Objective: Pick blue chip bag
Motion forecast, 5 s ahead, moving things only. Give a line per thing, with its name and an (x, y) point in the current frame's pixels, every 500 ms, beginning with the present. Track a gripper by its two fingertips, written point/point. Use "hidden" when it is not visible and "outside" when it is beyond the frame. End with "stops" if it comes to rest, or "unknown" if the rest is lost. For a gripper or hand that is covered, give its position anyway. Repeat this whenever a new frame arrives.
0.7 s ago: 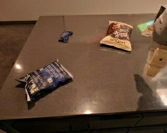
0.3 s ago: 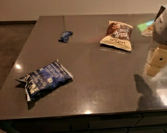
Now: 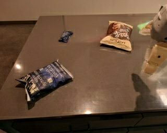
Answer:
blue chip bag: (45, 80) (45, 80) (45, 80) (45, 80) (45, 80) (45, 80) (45, 80) (46, 78) (49, 71) (54, 60) (59, 43)
robot gripper: (146, 75)/(140, 32) (120, 69)/(116, 28) (95, 66)/(91, 26) (76, 75)/(68, 36) (65, 84)/(56, 46) (61, 90)/(51, 55) (60, 89)/(50, 59) (57, 81)/(53, 69) (59, 71)/(57, 65) (64, 58)/(62, 54) (69, 43)/(68, 39)

